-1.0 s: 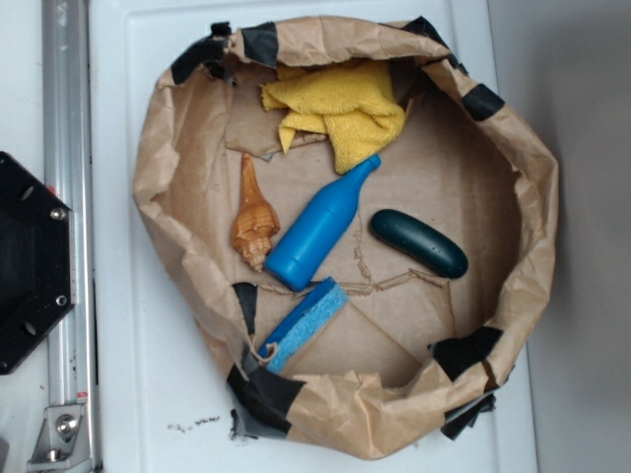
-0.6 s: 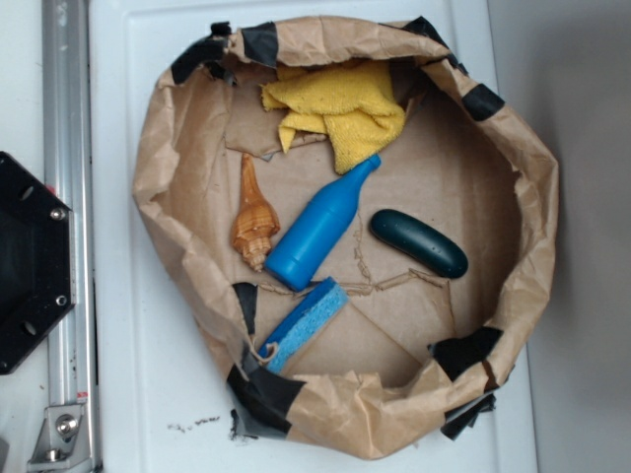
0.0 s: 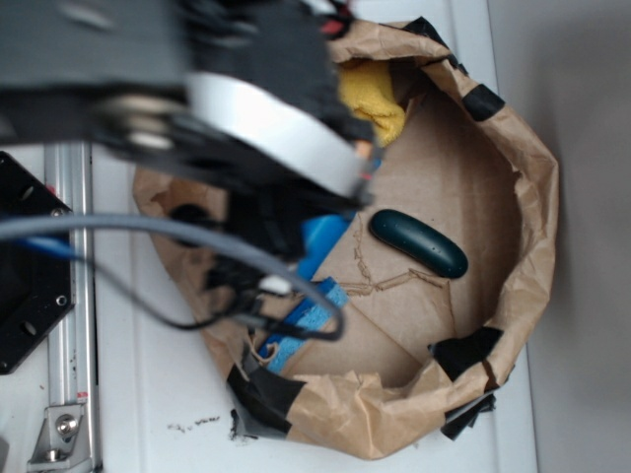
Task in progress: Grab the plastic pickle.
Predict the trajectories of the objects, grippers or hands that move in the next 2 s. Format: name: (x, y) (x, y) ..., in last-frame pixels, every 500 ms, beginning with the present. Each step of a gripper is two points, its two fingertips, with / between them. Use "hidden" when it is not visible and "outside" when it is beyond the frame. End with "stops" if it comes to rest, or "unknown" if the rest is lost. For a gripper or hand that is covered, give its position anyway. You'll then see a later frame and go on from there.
dark green plastic pickle: (419, 242) hidden hidden (430, 226) hidden
blue sponge: (302, 324) (302, 327) (315, 330) stops
black robot gripper: (286, 177)/(254, 258) (390, 199)/(362, 274) (428, 221)/(408, 262) (433, 205)/(413, 247) (454, 207)/(419, 281)

